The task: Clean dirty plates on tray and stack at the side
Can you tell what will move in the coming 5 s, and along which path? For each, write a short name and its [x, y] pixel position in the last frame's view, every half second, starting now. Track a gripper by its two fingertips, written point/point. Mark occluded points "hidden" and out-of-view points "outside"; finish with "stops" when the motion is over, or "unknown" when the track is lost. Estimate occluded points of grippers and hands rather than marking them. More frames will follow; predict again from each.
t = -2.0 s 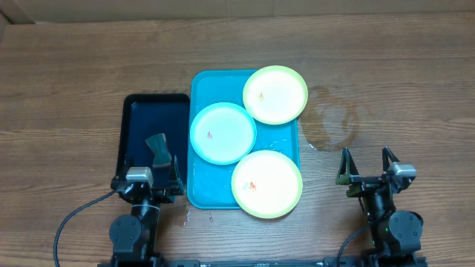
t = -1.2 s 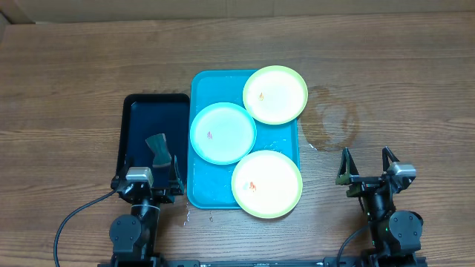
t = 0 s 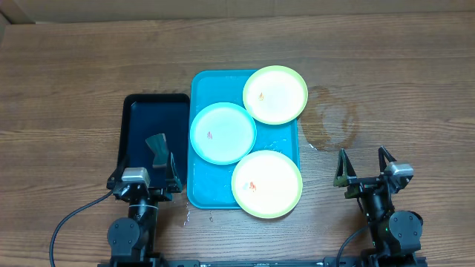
robot's left gripper: [128, 155]/[169, 154] [127, 155]/[168, 153] [126, 158]/[166, 155] [109, 155]/[154, 151] [118, 131]/[165, 129] [152, 140]/[156, 139] [146, 146]/[165, 143] stops
robot's right gripper: [340, 151]/[378, 148] [340, 151]/[378, 148] [341, 150]/[379, 147] [346, 147]/[386, 144] [349, 113]/[393, 115] [304, 93]/[317, 96] [263, 116]/[278, 118] [255, 126]/[266, 127] [252, 132]/[259, 132] [255, 132]/[258, 132] [258, 135]/[258, 135]

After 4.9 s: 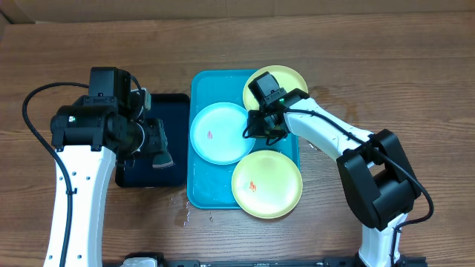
dark green sponge: [159, 151] [159, 151] [159, 151] [159, 151] [159, 151] [159, 149] [160, 148] [159, 141] [166, 134] [186, 127] [205, 120]
robot's left gripper: [145, 146]/[165, 142] [144, 143]/[163, 139] [147, 148]/[163, 144] [149, 153]/[162, 149] [158, 154]/[160, 154] [158, 146]/[158, 145] [153, 154]/[164, 151] [160, 156]/[161, 156] [163, 128]/[163, 128] [197, 129]/[198, 129] [207, 123]/[208, 123]

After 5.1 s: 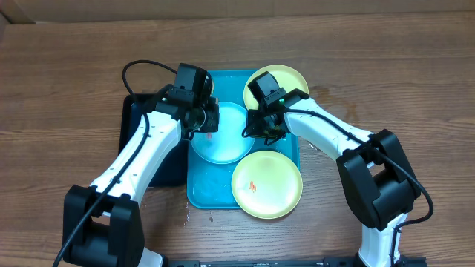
dark green sponge: [209, 119] [209, 126] [214, 131] [219, 128] [219, 120] [227, 122] [226, 121] [226, 128] [223, 129] [218, 125] [229, 135]
robot's left gripper: [207, 120]/[208, 120] [207, 129]/[207, 129] [210, 134]/[210, 134] [230, 129]/[230, 129] [209, 133]/[209, 133] [224, 140]/[224, 140] [218, 124]/[218, 124] [219, 136]/[219, 136] [226, 125]/[226, 125] [219, 130]/[219, 130] [230, 141]/[230, 141]

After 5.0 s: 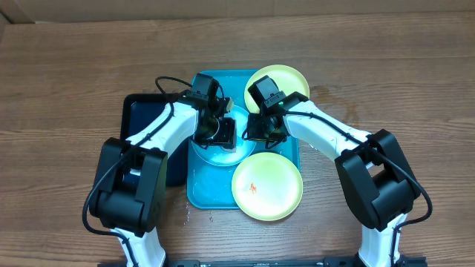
light blue plate: [224, 135] [223, 135] [224, 135] [223, 134] [223, 134] [223, 134] [223, 134] [223, 134] [225, 135] [216, 115] [182, 96]
dark green sponge: [229, 135] [211, 120] [217, 136] [201, 123] [186, 138] [171, 153] [162, 162] stops
robot's left gripper: [230, 141]/[230, 141] [210, 126]/[210, 126] [218, 141]/[218, 141] [201, 129]/[202, 129] [157, 154]/[157, 154] [155, 164]/[170, 160] [153, 141]/[177, 135] [126, 137]/[168, 127] [123, 141]/[165, 130] stops
robot's right gripper: [256, 138]/[256, 138] [256, 138]/[256, 138] [256, 138]/[256, 138] [256, 138]/[256, 138] [256, 138]/[256, 138] [252, 137]/[259, 138] [251, 137]/[259, 137] [254, 137]/[255, 137] [257, 139]/[257, 139] [250, 118]/[250, 118] [210, 102]/[211, 102]

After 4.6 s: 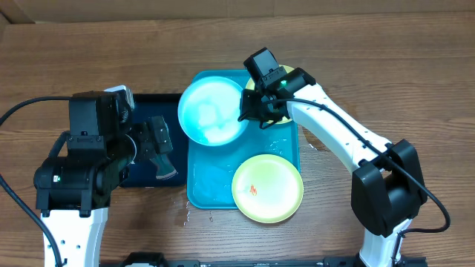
light blue plate: [213, 111] [174, 93] [135, 75] [119, 58] [115, 49] [113, 46] [119, 46] [138, 54] [165, 67] [295, 50] [349, 83]
robot's right gripper: [247, 113]/[247, 113] [203, 102]/[203, 102] [177, 67]/[177, 67] [166, 42]/[166, 42] [164, 36]/[164, 36] [163, 34]/[163, 34] [168, 40]/[168, 40] [185, 43]/[186, 43] [213, 68]/[213, 68] [329, 68]/[329, 68] [387, 108]/[387, 108]

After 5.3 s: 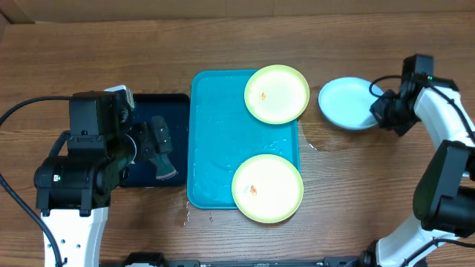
light blue plate: [352, 103] [344, 105] stops
yellow-green plate: [267, 188] [267, 188] [267, 188] [267, 188] [267, 188] [265, 187] [263, 184] [260, 182] [248, 165] [235, 148] [235, 148]
robot's right gripper: [379, 124]/[380, 124] [369, 128]/[369, 128] [360, 129]/[370, 138] [344, 132]/[361, 142] [307, 171]/[326, 175] [300, 188]/[313, 190] [299, 192]/[305, 193] [298, 191]/[298, 191] [275, 158]/[275, 158] [264, 155]/[269, 156] [267, 148]/[271, 149]

